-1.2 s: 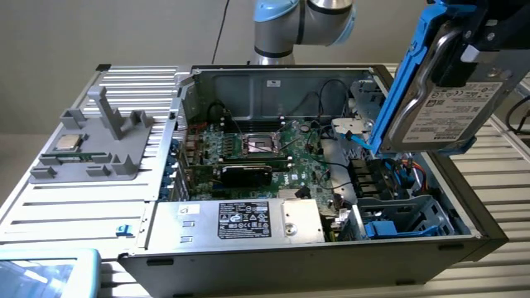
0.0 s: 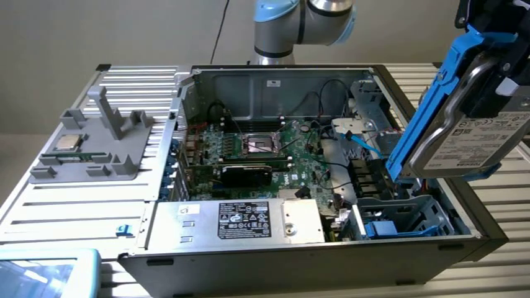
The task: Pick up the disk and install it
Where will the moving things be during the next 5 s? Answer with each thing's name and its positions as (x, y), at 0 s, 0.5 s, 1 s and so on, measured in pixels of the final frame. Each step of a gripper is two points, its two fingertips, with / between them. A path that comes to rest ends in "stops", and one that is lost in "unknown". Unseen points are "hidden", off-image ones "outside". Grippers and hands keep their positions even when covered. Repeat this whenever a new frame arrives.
hard disk in blue caddy: (478, 108) (476, 113) (474, 119) (473, 125) (471, 131) (469, 136) (466, 140) (463, 143) (459, 148) (452, 153) (446, 158)
gripper: (457, 91)/(477, 111) (456, 101)/(475, 122) (453, 111)/(471, 132) (451, 116)/(468, 137) (451, 116)/(468, 137) (451, 116)/(468, 137) (450, 116)/(468, 138) (445, 122)/(461, 144) (440, 129)/(455, 151) (434, 136)/(449, 157) (429, 142)/(443, 163)

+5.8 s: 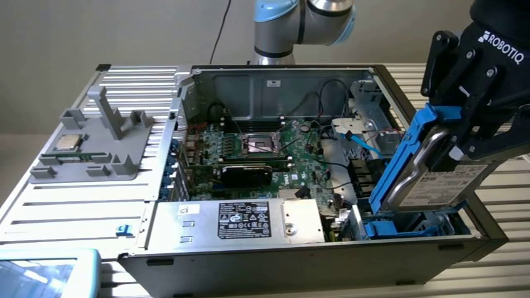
hard disk in blue caddy: (442, 161) (438, 163) (434, 165) (430, 167) (427, 170) (424, 173) (423, 174) (422, 174) stops
gripper: (425, 145)/(439, 166) (421, 150)/(434, 170) (416, 150)/(429, 171) (413, 148)/(425, 168) (411, 151)/(423, 171) (408, 156)/(419, 175) (407, 157)/(418, 176) (407, 156)/(417, 176) (406, 157)/(416, 177) (404, 160)/(415, 179) (403, 162)/(413, 181)

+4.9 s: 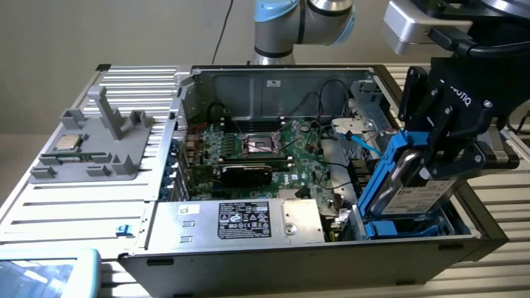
hard disk in blue caddy: (419, 177) (418, 179) (417, 181) (417, 181) (417, 181) (404, 202) (392, 227) (390, 232) stops
gripper: (403, 162)/(413, 181) (402, 164)/(412, 183) (401, 167)/(410, 186) (400, 167)/(410, 186) (400, 167)/(410, 186) (400, 168)/(410, 187) (398, 160)/(415, 193) (398, 160)/(415, 193) (398, 160)/(415, 193) (398, 160)/(415, 193) (402, 159)/(419, 192)

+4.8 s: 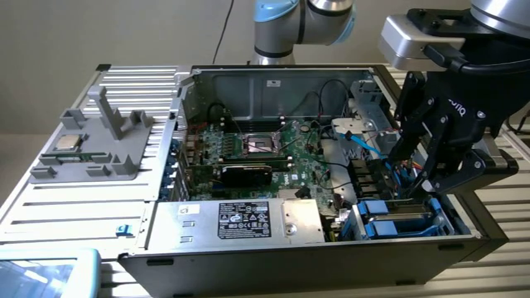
gripper: (398, 160)/(415, 193) (410, 158)/(429, 191) (423, 156)/(443, 188) (431, 151)/(451, 182) (430, 146)/(449, 175) (430, 148)/(447, 176) (430, 150)/(444, 178) (429, 151)/(441, 179) (421, 152)/(432, 180) (418, 153)/(428, 181) (418, 154)/(426, 181)

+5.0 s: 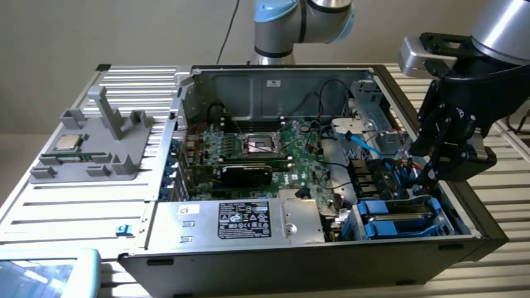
gripper: (418, 154)/(426, 181) (415, 155)/(422, 181) (411, 157)/(417, 183) (409, 157)/(413, 183) (408, 157)/(412, 183) (406, 157)/(409, 183) (405, 157)/(407, 183) (405, 157)/(406, 182) (407, 157)/(407, 182) (406, 161)/(406, 178) (405, 160)/(404, 173)

